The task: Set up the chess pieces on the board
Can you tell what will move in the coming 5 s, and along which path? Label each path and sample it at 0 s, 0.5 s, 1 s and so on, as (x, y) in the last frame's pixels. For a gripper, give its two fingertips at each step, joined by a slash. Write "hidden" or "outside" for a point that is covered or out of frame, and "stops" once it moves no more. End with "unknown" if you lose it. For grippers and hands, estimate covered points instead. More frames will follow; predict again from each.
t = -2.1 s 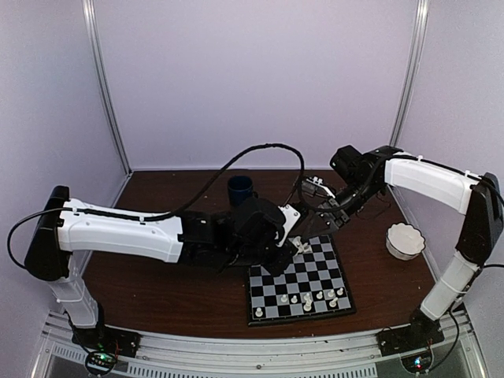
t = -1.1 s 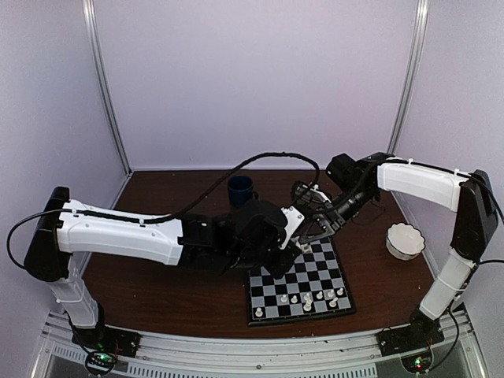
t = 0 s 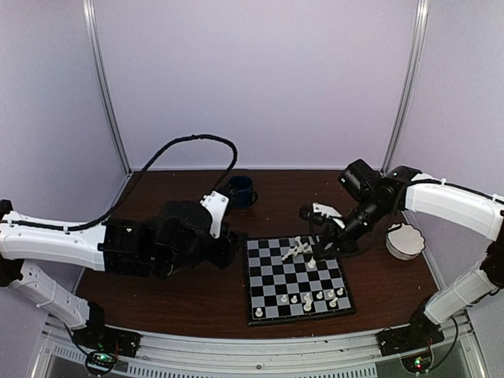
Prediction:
white chess knight: (312, 263) (296, 293) (286, 303) (277, 308) (272, 310) stops
robot's left gripper: (229, 226)/(246, 235) (209, 222)/(226, 225) (208, 223)/(225, 226) (209, 226)/(226, 229) (209, 227)/(226, 230) (208, 229)/(225, 232) (224, 231)/(241, 236) (267, 240)/(279, 244) (284, 248)/(295, 252) stops
robot's right gripper: (315, 258)/(315, 257) (298, 289)/(298, 288) (281, 305)/(281, 303) (275, 308)/(275, 306) (271, 310)/(271, 308) (272, 311)/(269, 305) (304, 240)/(304, 230) (316, 238)/(318, 232) (326, 233)/(328, 227) stops

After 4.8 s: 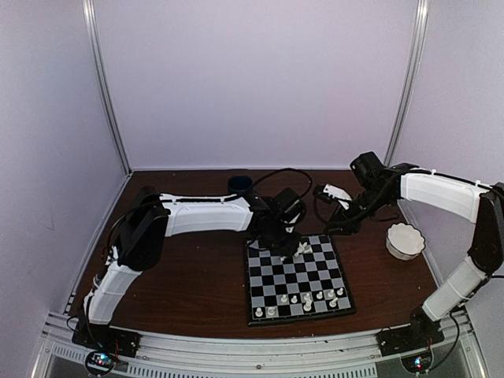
white chess pawn: hidden hidden (284, 247) (294, 247) (298, 246) (298, 244) (302, 242) (315, 240) (320, 266) (301, 284) (276, 296)
white chess queen: (287, 254) (275, 255) (279, 252) (288, 252) (290, 252) (290, 252) (278, 259) (266, 257) hidden hidden hidden
robot's left gripper: (286, 250)/(294, 253) (276, 254)/(282, 256) (281, 250)/(286, 253) (294, 246)/(297, 249) (294, 246)/(298, 249) (295, 246)/(298, 249) (287, 253)/(291, 256) (268, 253)/(272, 256) (257, 249)/(262, 251) (225, 240)/(231, 241) (201, 237)/(207, 238)
robot's right gripper: (326, 232)/(328, 227) (325, 233)/(327, 227) (318, 234)/(321, 229) (309, 239)/(309, 240) (305, 241)/(304, 242) (301, 241)/(300, 242) (304, 237)/(304, 238) (316, 237)/(316, 236) (328, 266)/(328, 264) (289, 280)/(289, 278) (269, 296)/(268, 294)

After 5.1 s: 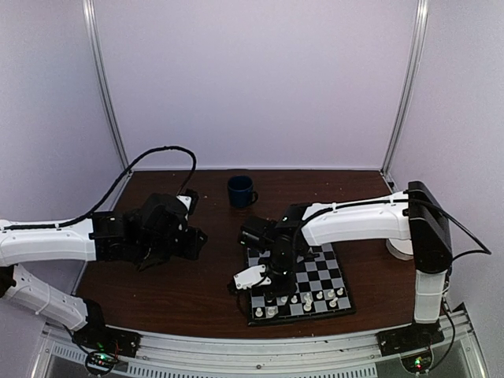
white chess queen: hidden hidden (210, 228) (234, 207) (252, 193) (253, 187) (273, 211) (284, 235) (284, 238) (280, 243) (280, 243)
robot's left gripper: (199, 237)/(205, 238) (200, 238)/(206, 239) (203, 234)/(209, 235) (233, 191)/(238, 190) (249, 182)/(253, 179) (249, 178)/(253, 175) (227, 193)/(244, 188) (249, 236)/(263, 230) (270, 240)/(278, 233) (273, 243)/(279, 237) (276, 241)/(280, 237)
robot's right gripper: (270, 298)/(269, 296) (270, 300)/(269, 295) (274, 286)/(272, 278) (272, 213)/(276, 203) (250, 205)/(254, 201) (251, 193)/(251, 193) (276, 223)/(277, 221) (293, 245)/(292, 243) (289, 246)/(289, 243) stops

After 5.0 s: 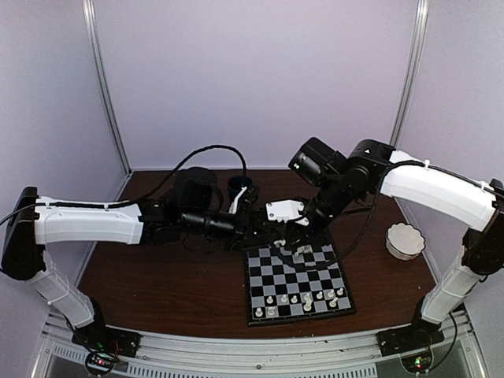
white chess queen: (280, 243) (280, 243) (282, 224) (286, 215) (289, 211) (288, 207) (289, 231) (297, 281) (296, 300) hidden hidden
robot's left gripper: (276, 242)/(280, 237) (277, 242)/(280, 239) (275, 224)/(276, 223) (282, 217)/(283, 216) (282, 211)/(283, 210) (281, 208)/(282, 207) (248, 216)/(257, 213) (194, 222)/(208, 219) (190, 227)/(206, 225) stops
robot's right gripper: (287, 248)/(286, 245) (287, 247)/(286, 239) (307, 196)/(306, 193) (293, 204)/(289, 209) (291, 204)/(288, 208) (290, 206)/(289, 207) (300, 217)/(300, 215) (302, 285)/(301, 282) (300, 301)/(299, 298) (299, 310)/(298, 307) (299, 307)/(297, 304)

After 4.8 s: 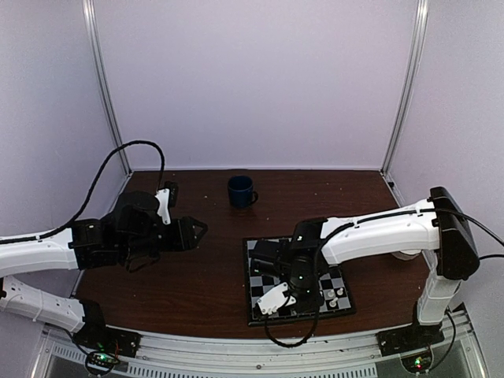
white chess bishop: hidden hidden hidden hidden (298, 242) hidden (297, 243) (292, 246) (283, 251) (278, 254) (277, 254)
robot's left gripper: (190, 229)/(206, 227) (190, 230)/(206, 228) (190, 231)/(206, 229) (222, 227)/(239, 230) (279, 235)/(292, 239) (288, 240)/(302, 244) (285, 238)/(299, 239) (287, 239)/(296, 239) (278, 245)/(281, 245) (275, 247)/(279, 247) (270, 247)/(279, 247)
robot's right gripper: (299, 308)/(298, 305) (298, 307)/(296, 303) (299, 306)/(294, 298) (317, 245)/(317, 232) (333, 236)/(336, 227) stops

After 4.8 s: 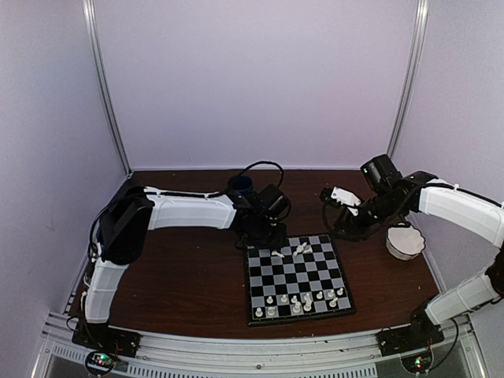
white chess bishop: (277, 254) (277, 254) (277, 254) (277, 254) (278, 255) (278, 251) (278, 238) (278, 219) (285, 221) (289, 220) (290, 220)
robot's left gripper: (273, 245)/(281, 245) (267, 241)/(279, 247) (270, 242)/(273, 253) (276, 246)/(276, 258) (273, 253)/(273, 261) (273, 255)/(273, 260) (273, 235)/(274, 240) (269, 223)/(272, 227) (280, 227)/(282, 230) (285, 225)/(287, 229) (286, 226)/(288, 230)
robot's right gripper: (332, 236)/(335, 226) (332, 238)/(335, 228) (332, 239)/(335, 229) (333, 241)/(336, 230) (333, 241)/(336, 230) (333, 241)/(336, 230) (333, 240)/(337, 229) (336, 227)/(339, 215) (316, 221)/(316, 214) (299, 223)/(297, 219) (294, 218)/(293, 216)

